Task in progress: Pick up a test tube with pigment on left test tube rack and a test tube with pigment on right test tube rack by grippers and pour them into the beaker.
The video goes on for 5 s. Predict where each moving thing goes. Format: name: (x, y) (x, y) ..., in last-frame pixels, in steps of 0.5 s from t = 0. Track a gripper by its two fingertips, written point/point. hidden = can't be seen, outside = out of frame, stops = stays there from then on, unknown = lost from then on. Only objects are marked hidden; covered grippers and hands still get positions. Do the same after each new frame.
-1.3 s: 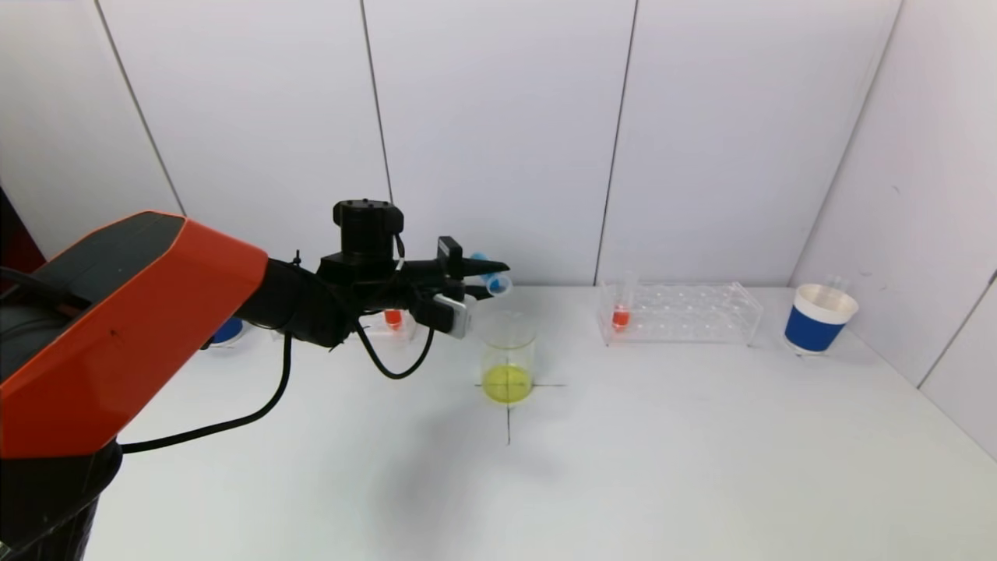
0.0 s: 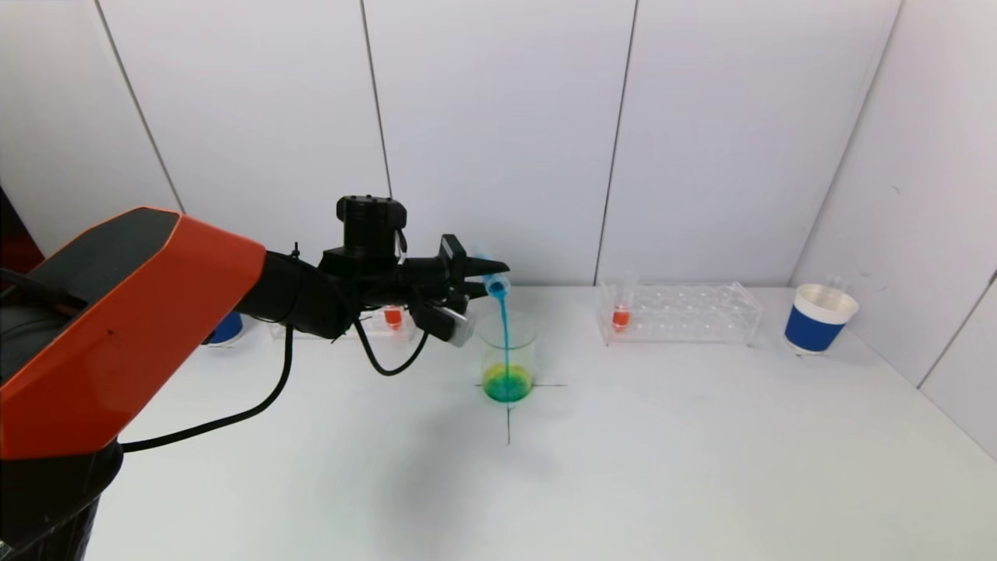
clear test tube for blue pigment: (489, 271) (492, 264) (496, 256) (498, 249) (498, 252) (497, 252) (494, 243) (489, 242) (489, 242) (487, 235) (486, 228)
robot's left gripper: (505, 262)/(501, 275) (507, 259)/(503, 272) (513, 247)/(508, 259) (516, 242)/(511, 254) (515, 245)/(510, 257) (513, 245)/(507, 258) (511, 237)/(506, 249) (506, 237)/(500, 248) (506, 239)/(500, 250) (506, 245)/(501, 256) (508, 227)/(505, 241)

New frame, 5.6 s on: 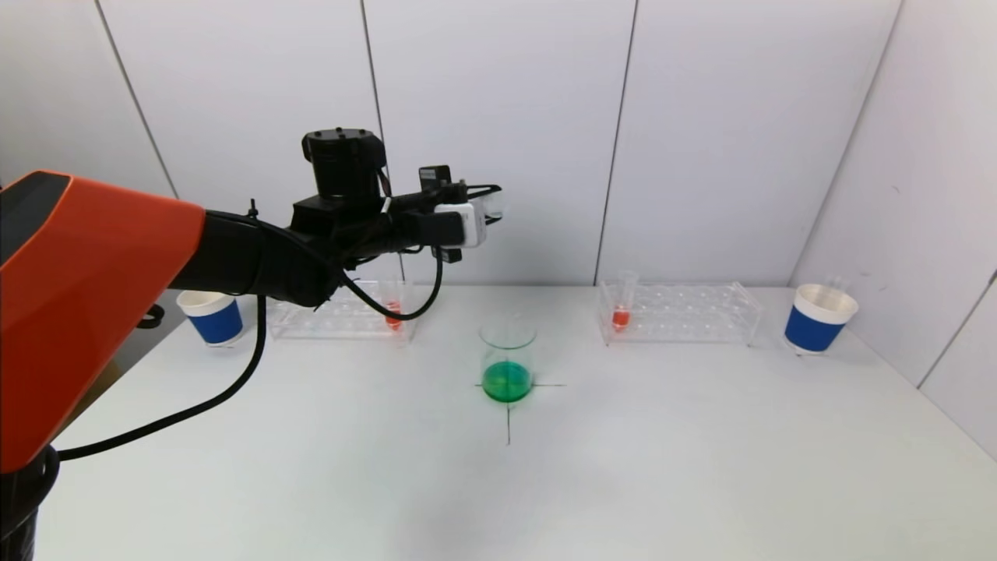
clear test tube for blue pigment: (478, 204) (461, 168) (433, 142) (382, 143) (330, 145) (270, 154) (223, 181) (194, 200) (198, 226) (204, 252) (201, 266)
robot's left gripper: (495, 180)/(497, 197) (475, 150)/(482, 166) (442, 112)/(454, 125) (397, 101)/(412, 109) (319, 110)/(335, 115) (254, 125)/(270, 128) (209, 157)/(225, 158) (182, 176)/(199, 177) (188, 201)/(203, 200) (194, 225)/(209, 224) (190, 239)/(205, 238)

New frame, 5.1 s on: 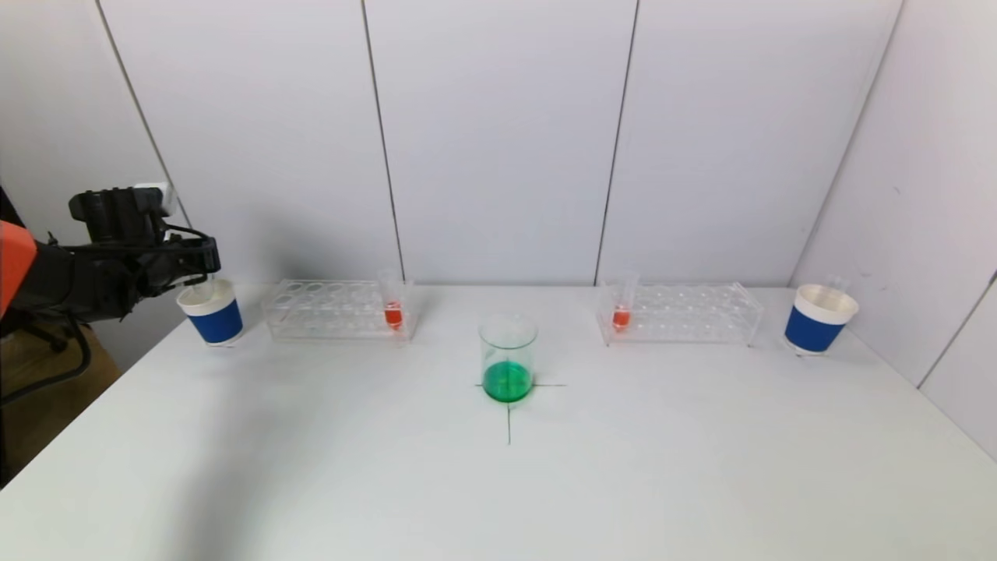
clear test tube for blue pigment: (199, 270) (201, 283) (201, 287) (202, 289) (209, 298) (214, 302) stops
robot's left gripper: (189, 243)/(204, 241) (186, 255)/(201, 253) (186, 259)/(201, 257) (188, 262)/(203, 260) (180, 260)/(210, 257) (162, 262)/(227, 256) (166, 252)/(230, 245) (186, 234)/(254, 228) (166, 240)/(248, 238) (91, 311)/(190, 314) (46, 429)/(156, 445)

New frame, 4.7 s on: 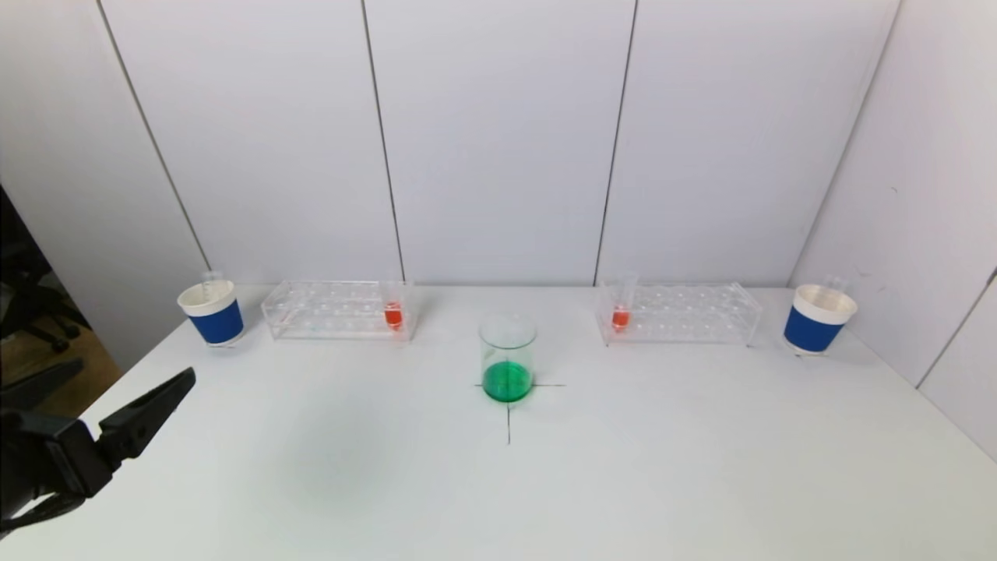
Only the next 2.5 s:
robot's left gripper: (68, 362)/(172, 368) (22, 482)/(138, 498) outside outside outside outside

